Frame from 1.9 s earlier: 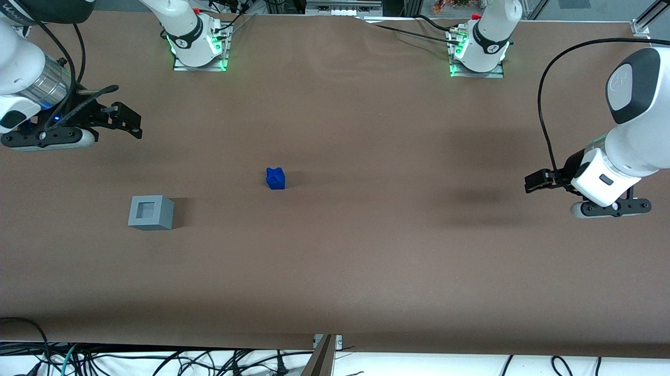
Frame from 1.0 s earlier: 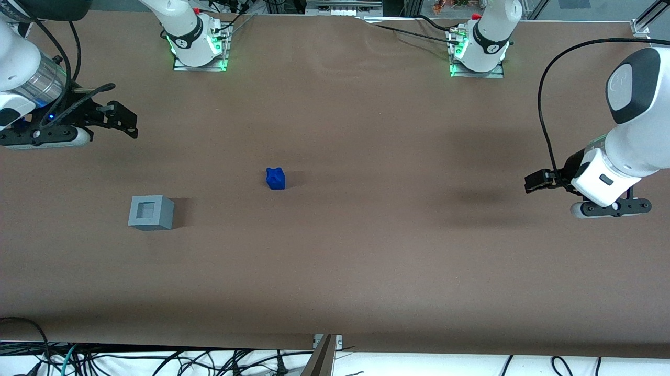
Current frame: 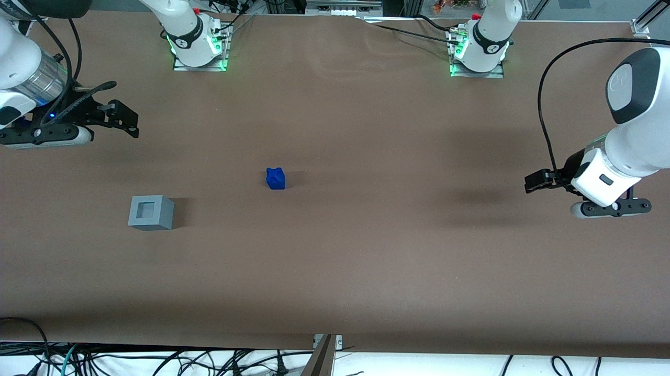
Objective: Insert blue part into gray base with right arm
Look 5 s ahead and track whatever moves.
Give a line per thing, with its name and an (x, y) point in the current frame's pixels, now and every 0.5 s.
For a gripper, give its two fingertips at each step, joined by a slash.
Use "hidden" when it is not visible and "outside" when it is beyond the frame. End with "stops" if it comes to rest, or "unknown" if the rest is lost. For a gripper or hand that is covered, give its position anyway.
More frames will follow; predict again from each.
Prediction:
blue part: (275, 179) (275, 179) (275, 179) (275, 179) (275, 179) (275, 179) (275, 179) (275, 179) (275, 179) (275, 179) (253, 184)
gripper: (94, 138)/(135, 134) (98, 141)/(138, 138) (111, 144)/(149, 141) (174, 155)/(208, 154) (239, 158)/(270, 160) (257, 168)/(285, 171) (262, 174)/(289, 178) (262, 178)/(287, 182) (266, 180)/(283, 182) (267, 181)/(281, 183) (241, 191)/(256, 191)

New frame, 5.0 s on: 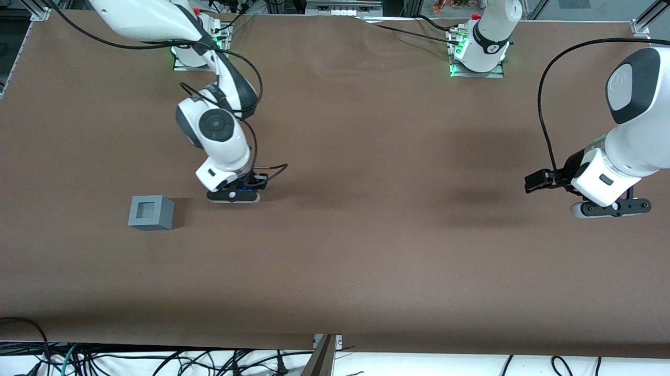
blue part: (252, 184) (190, 189) (147, 185) (144, 183) (140, 190) (139, 196) (139, 203) (138, 207) stops
gripper: (239, 191)/(255, 191) (179, 192)/(196, 190) (135, 187)/(153, 184) (135, 186)/(151, 183) (130, 192)/(146, 190) (126, 203)/(143, 201) (126, 208)/(142, 207) (130, 210)/(146, 208) (132, 213)/(148, 212) (126, 215)/(151, 213) (122, 210)/(153, 207)

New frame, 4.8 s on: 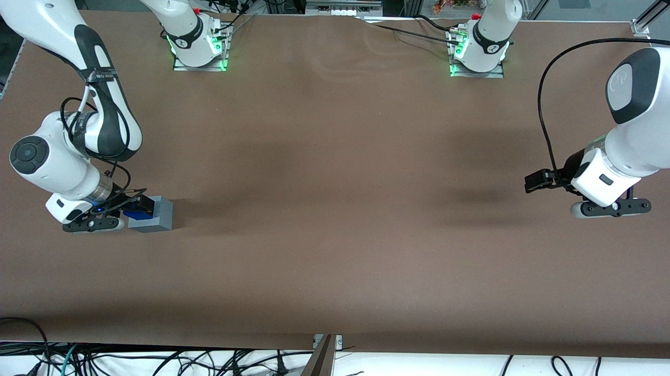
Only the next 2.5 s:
gripper: (121, 216)/(151, 213) (123, 191)/(156, 189) (101, 146)/(138, 143) (85, 122)/(125, 119) (76, 121)/(117, 118) (78, 127)/(118, 124)

